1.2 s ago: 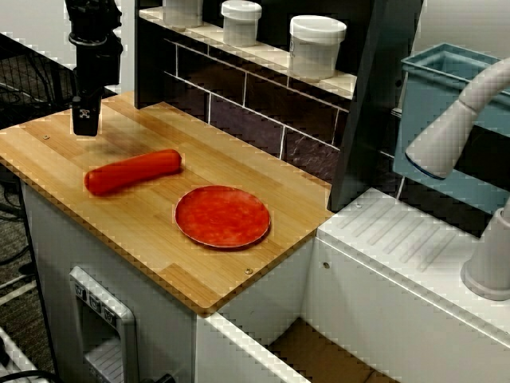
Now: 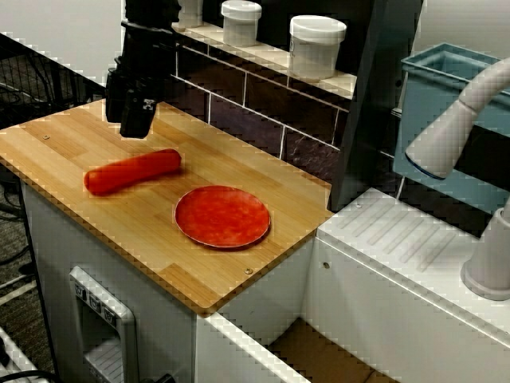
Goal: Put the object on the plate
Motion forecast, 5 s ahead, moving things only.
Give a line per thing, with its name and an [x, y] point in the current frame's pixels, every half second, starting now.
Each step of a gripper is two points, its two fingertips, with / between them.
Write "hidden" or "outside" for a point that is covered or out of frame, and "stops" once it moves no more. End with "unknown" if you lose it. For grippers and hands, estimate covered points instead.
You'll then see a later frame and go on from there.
red toy sausage: [133, 172] [133, 172] [131, 171] [127, 168] [128, 167] [128, 151] [141, 144] [167, 167] [184, 187] [190, 201] [191, 205]
black robot gripper: [133, 137]/[114, 121] [135, 155]/[112, 138] [135, 170]/[110, 152] [133, 181]/[107, 160] [137, 181]/[116, 162] [140, 165]/[122, 146] [153, 159]/[137, 140] [178, 184]/[164, 163] [194, 205]/[180, 183] [203, 217]/[186, 190] [205, 219]/[186, 190]

